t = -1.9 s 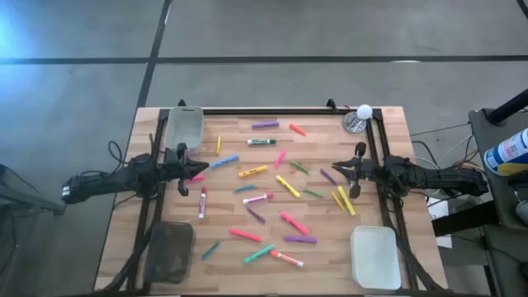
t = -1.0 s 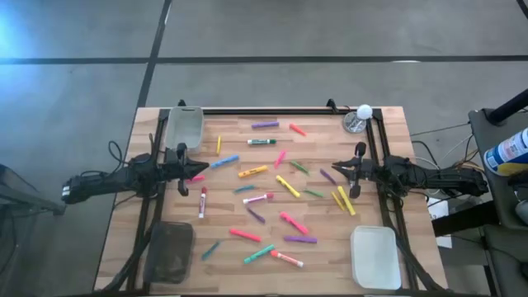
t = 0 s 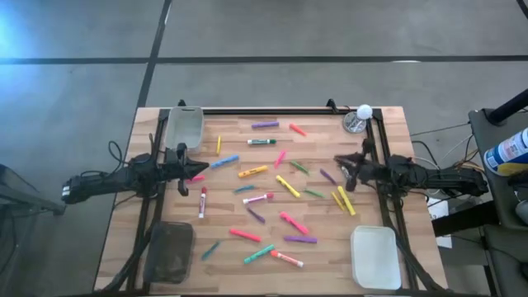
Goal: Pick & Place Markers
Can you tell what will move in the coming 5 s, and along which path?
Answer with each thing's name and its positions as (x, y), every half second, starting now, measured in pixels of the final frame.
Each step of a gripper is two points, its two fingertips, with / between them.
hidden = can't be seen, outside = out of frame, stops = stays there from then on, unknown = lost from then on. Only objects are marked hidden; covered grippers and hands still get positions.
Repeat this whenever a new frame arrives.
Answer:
yellow highlighter: (288, 186) (288, 186) (288, 186) (288, 186) (288, 186) hidden (285, 184) (276, 174) (263, 161) (247, 158) (238, 156)
robot's left gripper: (210, 166)/(210, 166) (210, 166)/(210, 167) (210, 166)/(210, 166) (210, 166)/(210, 166) (210, 166)/(210, 166) (210, 166)/(210, 166) (210, 166)/(210, 166) (209, 165)/(209, 165) (202, 156)/(202, 156) (216, 155)/(216, 157) (229, 149)/(230, 156)
robot's right gripper: (333, 160)/(333, 159) (346, 154)/(346, 152) (322, 153)/(323, 153) (299, 170)/(299, 170) (292, 189)/(295, 186) (291, 195)/(294, 191) (291, 193)/(291, 190) (278, 179)/(278, 176) (266, 168)/(266, 166) (250, 165)/(250, 163) (242, 164)/(242, 161)

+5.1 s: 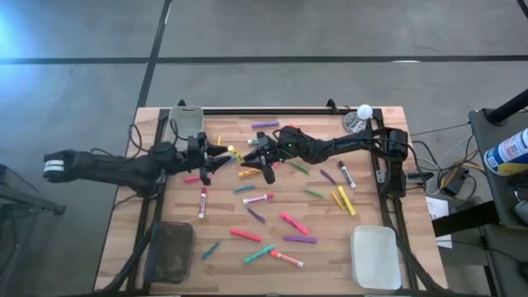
yellow highlighter: (237, 156) (239, 159) (245, 204) (253, 219) (250, 214) (248, 218) (249, 221) (249, 221) (249, 220) hidden hidden
pink and white marker: (258, 198) (258, 198) (261, 203) (270, 215) stops
orange highlighter: (253, 171) (253, 171) (252, 159) (256, 147) stops
thin purple marker: (256, 215) (256, 215) (258, 220) (262, 229) stops
robot's left gripper: (230, 148)/(232, 156) (241, 153)/(241, 159) (240, 156)/(240, 156) (239, 173)/(240, 177) (245, 203)/(247, 209) (242, 205)/(245, 211) (245, 206)/(249, 211) (253, 204)/(258, 207) (251, 203)/(257, 206) stops
robot's right gripper: (241, 164)/(241, 161) (241, 169)/(240, 165) (247, 170)/(246, 163) (266, 174)/(266, 165) (283, 175)/(284, 170) (296, 172)/(297, 169) stops

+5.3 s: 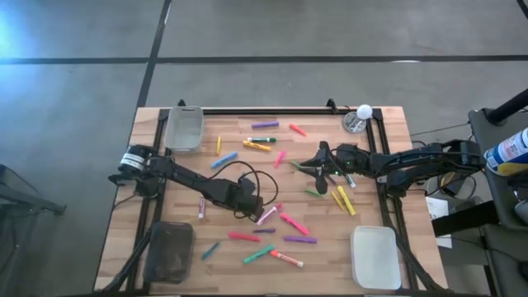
yellow highlighter: hidden hidden (228, 190) (228, 189) (227, 190) (227, 194) (194, 226) (172, 245) (174, 244) (175, 247) (175, 248)
robot's left gripper: (245, 201)/(250, 204) (232, 185)/(237, 190) (234, 186)/(238, 192) (229, 184)/(233, 189) (227, 188)/(232, 193) (230, 191)/(232, 193) (204, 228)/(206, 230) (166, 251)/(170, 253) (169, 244)/(174, 246) (180, 234)/(185, 238) (240, 197)/(240, 198)

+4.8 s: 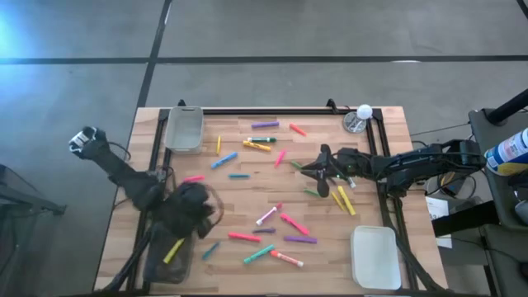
pink and white marker: (269, 214) (269, 214) (269, 214) (269, 214) (269, 214) (269, 214) (268, 210) (285, 203) hidden hidden hidden
robot's left gripper: (215, 208)/(216, 210) (253, 183)/(253, 183) (250, 165)/(250, 165) (247, 166)/(247, 166) (244, 169)/(244, 169) stops
robot's right gripper: (300, 172)/(301, 170) (300, 172)/(300, 169) (294, 179)/(294, 176) (285, 209)/(284, 203) (278, 218)/(276, 207) (272, 216)/(269, 206) (271, 215)/(270, 209) (282, 203)/(283, 199) (334, 227)/(336, 225) (374, 261)/(377, 260) (374, 258)/(378, 256)

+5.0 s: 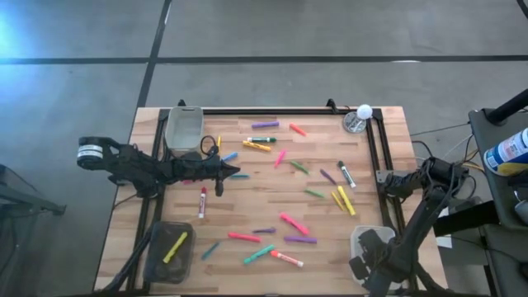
thin green marker: (314, 193) (314, 193) (314, 193) (314, 193) hidden hidden hidden hidden (295, 186) (286, 180) (268, 181)
robot's left gripper: (240, 170)/(240, 170) (240, 170)/(240, 170) (240, 170)/(240, 170) (239, 173)/(239, 173) (238, 171)/(239, 176) (239, 174)/(240, 181) (239, 173)/(240, 180) (240, 172)/(242, 178) (242, 169)/(243, 175) (247, 169)/(246, 176) (256, 172)/(255, 179)
robot's right gripper: (374, 258)/(378, 256) (372, 265)/(379, 260) (334, 233)/(335, 230) (300, 213)/(300, 213) (316, 200)/(318, 195) (318, 199)/(320, 193) (318, 198)/(319, 195) (314, 197)/(315, 195) (295, 191)/(295, 189) (284, 183)/(285, 180) (266, 182)/(266, 180)

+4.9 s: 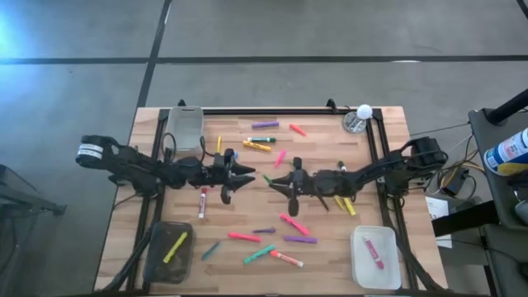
thin green marker: (270, 181) (263, 178) (263, 178) (263, 178) (250, 163) (232, 143) hidden hidden hidden (194, 134) (194, 134)
robot's left gripper: (255, 170)/(255, 178) (256, 172)/(256, 179) (263, 171)/(263, 179) (263, 173)/(263, 174) (256, 159)/(257, 160) (211, 120)/(212, 121) (190, 112)/(192, 112) (192, 118)/(194, 118) (188, 118)/(191, 120) (187, 111)/(189, 112) (214, 121)/(215, 121)

